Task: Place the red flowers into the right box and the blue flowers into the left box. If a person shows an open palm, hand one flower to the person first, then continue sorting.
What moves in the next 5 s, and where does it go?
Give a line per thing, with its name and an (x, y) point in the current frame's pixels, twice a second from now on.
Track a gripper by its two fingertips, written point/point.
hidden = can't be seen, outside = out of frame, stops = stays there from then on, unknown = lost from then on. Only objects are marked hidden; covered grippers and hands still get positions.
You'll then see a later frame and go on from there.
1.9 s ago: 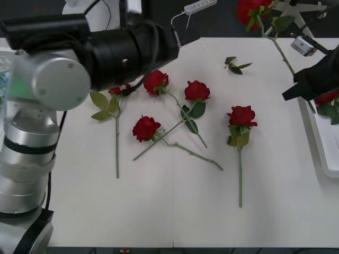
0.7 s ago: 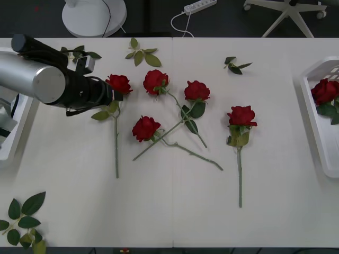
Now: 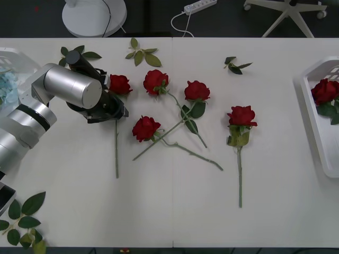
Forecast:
red rose with light leaves: (115, 120) (115, 120) (113, 119) (109, 117) (119, 106) (146, 79) (183, 43) (218, 33) (226, 30) stops
red rose with olive leaves: (241, 149) (241, 149) (241, 149) (241, 149) (241, 149) (241, 149) (241, 149) (235, 146) (235, 145) (284, 117) (333, 89)
left gripper: (128, 113)/(106, 108) (127, 116)/(108, 111) (120, 113)/(112, 111) (115, 110)/(110, 108) (124, 96)/(120, 95) (153, 70)/(149, 71) (192, 37)/(189, 40) (226, 10)/(223, 14) (234, 3)/(232, 7) stops
right gripper: outside outside (333, 92)/(336, 90) (284, 110)/(289, 108) (256, 123)/(264, 122) (240, 133)/(252, 132) (227, 141)/(244, 140) (229, 139)/(237, 140) (231, 138)/(236, 138) (281, 109)/(285, 109) (331, 80)/(334, 80)

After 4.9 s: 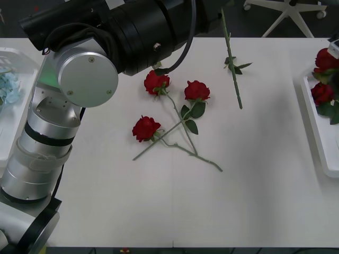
right gripper: (331, 80)/(334, 80) outside outside outside outside (299, 89)/(323, 65) (265, 91)/(281, 70) (231, 94)/(239, 76) (218, 99)/(222, 89) (217, 98)/(219, 95) (218, 98)/(219, 95)

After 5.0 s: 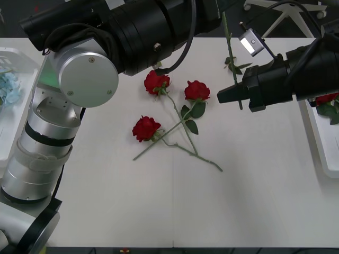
red rose with light leaves: (226, 30) (237, 43) (298, 54) (337, 59) hidden hidden hidden (337, 93) stops
left gripper: (238, 0)/(229, 7) (241, 0)/(225, 11) (171, 28)/(161, 35) (126, 86)/(122, 88) (121, 92)/(117, 93) (129, 96)/(125, 97) (145, 94)/(140, 95) (164, 98)/(156, 99) (181, 110)/(162, 103) (189, 120)/(165, 106) (177, 139)/(155, 122)
right gripper: (218, 98)/(219, 95) (246, 112)/(247, 109) (318, 113)/(319, 111) outside outside outside outside outside outside (320, 91)/(338, 106) (298, 78)/(328, 101)

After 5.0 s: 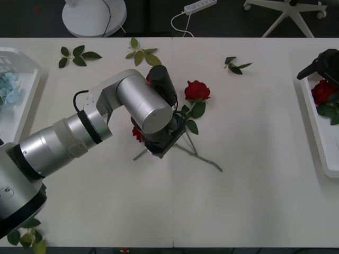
red rose with crooked stem: (172, 143) (173, 144) (176, 146) (175, 149) (158, 143) (118, 102) (86, 54) (121, 46) (155, 37) (183, 31) (190, 34)
red rose with dark leaves: (178, 118) (178, 118) (178, 118) (180, 116) (181, 116) (181, 116) (182, 116) (188, 117) (194, 117) (212, 114) (282, 94)
red rose with bare stem: (171, 107) (171, 107) (171, 107) (171, 108) (172, 108) (172, 108) (172, 108) (173, 107) (174, 107) (178, 103) (186, 94)
left gripper: (177, 139)/(155, 122) (171, 148)/(157, 131) (167, 147)/(163, 139) (169, 143)/(166, 139) (155, 134)/(152, 132) (119, 94)/(116, 94) (92, 46)/(88, 47) (126, 35)/(122, 37) (161, 24)/(157, 27) (189, 15)/(186, 19) (198, 18)/(195, 21)
right gripper: (298, 78)/(328, 101) (276, 72)/(303, 99) (250, 74)/(275, 100) (222, 81)/(247, 105) (203, 90)/(226, 112) (191, 98)/(214, 117) (183, 103)/(206, 119) (190, 104)/(207, 115) (198, 105)/(208, 111) (216, 101)/(220, 104) (280, 81)/(284, 82)

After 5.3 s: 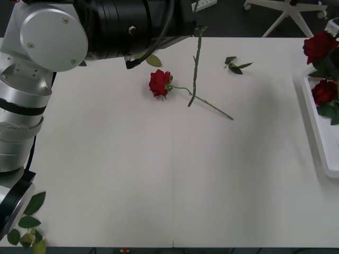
red rose with crooked stem: (200, 35) (241, 31) stops
left gripper: (209, 19)/(206, 23) (248, 4)/(245, 8) stops
right gripper: (326, 68)/(329, 69) outside outside outside outside outside outside outside (248, 89)/(254, 85) (240, 90)/(244, 87) (232, 91)/(234, 88)

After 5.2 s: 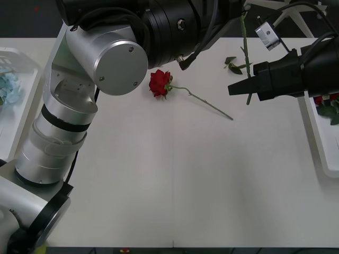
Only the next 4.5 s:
red rose with crooked stem: (243, 29) (249, 34) (255, 39) (291, 45) (336, 42) hidden hidden hidden hidden hidden
left gripper: (249, 2)/(246, 6) (253, 1)/(245, 8) (256, 0)/(243, 9) (257, 0)/(243, 10) (235, 10)/(222, 20) (159, 53)/(151, 54) (104, 97)/(105, 76) (91, 99)/(97, 70) stops
right gripper: (229, 91)/(230, 88) (240, 97)/(241, 94) (251, 103)/(252, 100) (298, 104)/(299, 102) outside outside outside outside outside (327, 97)/(337, 102)

